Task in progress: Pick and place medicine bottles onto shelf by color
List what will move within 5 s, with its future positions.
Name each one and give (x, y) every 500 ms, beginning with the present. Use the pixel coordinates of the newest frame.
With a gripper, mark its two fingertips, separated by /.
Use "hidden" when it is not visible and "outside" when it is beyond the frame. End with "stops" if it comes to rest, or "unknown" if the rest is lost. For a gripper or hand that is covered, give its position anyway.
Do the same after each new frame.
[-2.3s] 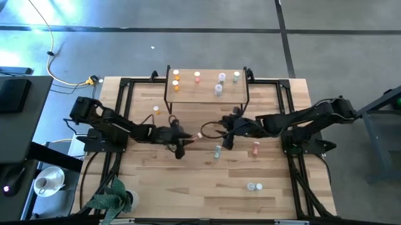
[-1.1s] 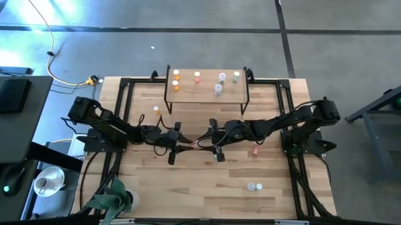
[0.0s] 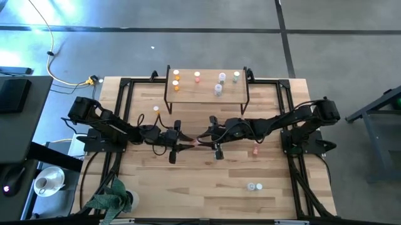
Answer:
pink bottle with white cap: (196, 142) (196, 142) (196, 141) (202, 107) (206, 81) (199, 81) (198, 85) stops
robot's left gripper: (195, 141)/(195, 145) (195, 139)/(195, 144) (194, 133)/(195, 144) (192, 131)/(193, 142) stops
robot's right gripper: (198, 145)/(197, 139) (198, 144)/(197, 140) (198, 142)/(198, 137) (197, 117)/(197, 112) (205, 76)/(208, 72) (201, 77)/(203, 74) (199, 88)/(200, 84) (198, 88)/(199, 84) (197, 88)/(200, 83) (199, 87)/(202, 81) (209, 93)/(211, 88)

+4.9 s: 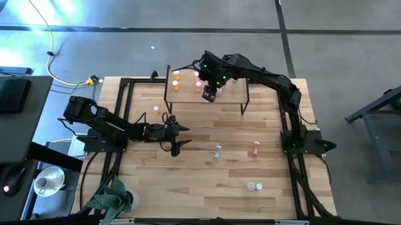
robot's right gripper: (206, 92)/(209, 86) (208, 97)/(211, 91) (211, 96)/(214, 90) (213, 96)/(216, 90) (216, 103)/(218, 97) (221, 121)/(222, 114) (232, 135)/(234, 128) (248, 150)/(251, 143) (260, 169)/(261, 161) (260, 183)/(260, 175) (259, 189)/(259, 181)

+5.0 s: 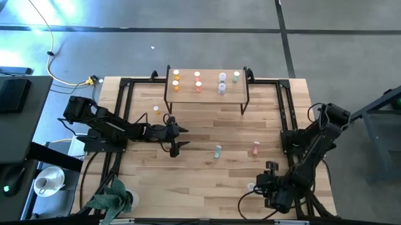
robot's right gripper: (259, 189)/(259, 181) (258, 190)/(259, 182) (257, 190)/(258, 182) (258, 190)/(259, 184) (258, 189)/(259, 184) (260, 188)/(260, 183) (257, 177)/(258, 172) (242, 151)/(242, 146) (236, 118)/(237, 113) (242, 89)/(245, 85) (238, 87)/(241, 84)

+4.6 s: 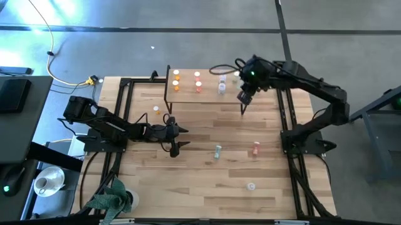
robot's left gripper: (188, 132)/(190, 142) (188, 132)/(190, 142) (188, 132)/(190, 142) (188, 132)/(190, 142) (188, 132)/(190, 142) (188, 132)/(190, 142) (188, 132)/(190, 142) (188, 132)/(189, 142) (179, 125)/(182, 134) (165, 118)/(169, 128) (148, 112)/(155, 119)
robot's right gripper: (241, 87)/(244, 83) (238, 87)/(240, 84) (235, 89)/(238, 87) (236, 88)/(239, 85) (236, 88)/(239, 85) (235, 89)/(240, 84) (236, 89)/(241, 84) (244, 105)/(248, 98) (243, 122)/(246, 115) (234, 134)/(236, 126) (232, 138)/(233, 131)

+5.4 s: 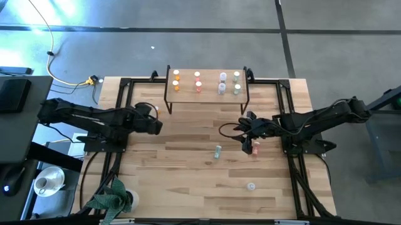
orange bottle with white cap: (157, 111) hidden hidden hidden hidden hidden hidden hidden (167, 94) hidden hidden
robot's left gripper: (147, 113)/(156, 118) (151, 112)/(161, 115) (150, 110)/(160, 112) (153, 107)/(162, 109) (154, 108)/(160, 110) (155, 108)/(159, 109) (151, 103)/(156, 104) (147, 87)/(152, 89) (164, 89)/(169, 92) (175, 94)/(179, 98) (174, 92)/(178, 95)

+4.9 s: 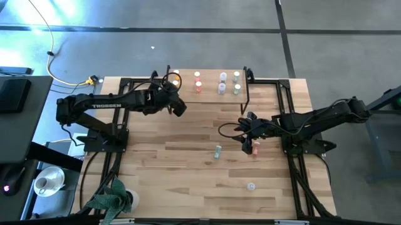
robot's left gripper: (174, 92)/(178, 95) (174, 92)/(178, 95) (174, 91)/(177, 95) (175, 90)/(180, 95) (174, 90)/(179, 95) (171, 89)/(176, 94) (171, 89)/(176, 94) (172, 97)/(176, 103) (174, 117)/(177, 123) (177, 129)/(180, 136) (178, 133)/(180, 140)
robot's right gripper: (232, 138)/(234, 130) (232, 138)/(234, 130) (232, 138)/(234, 130) (232, 138)/(234, 130) (232, 138)/(234, 130) (232, 138)/(234, 130) (232, 138)/(234, 130) (238, 144)/(239, 137) (249, 152)/(250, 144) (253, 164)/(254, 156) (256, 177)/(255, 168)

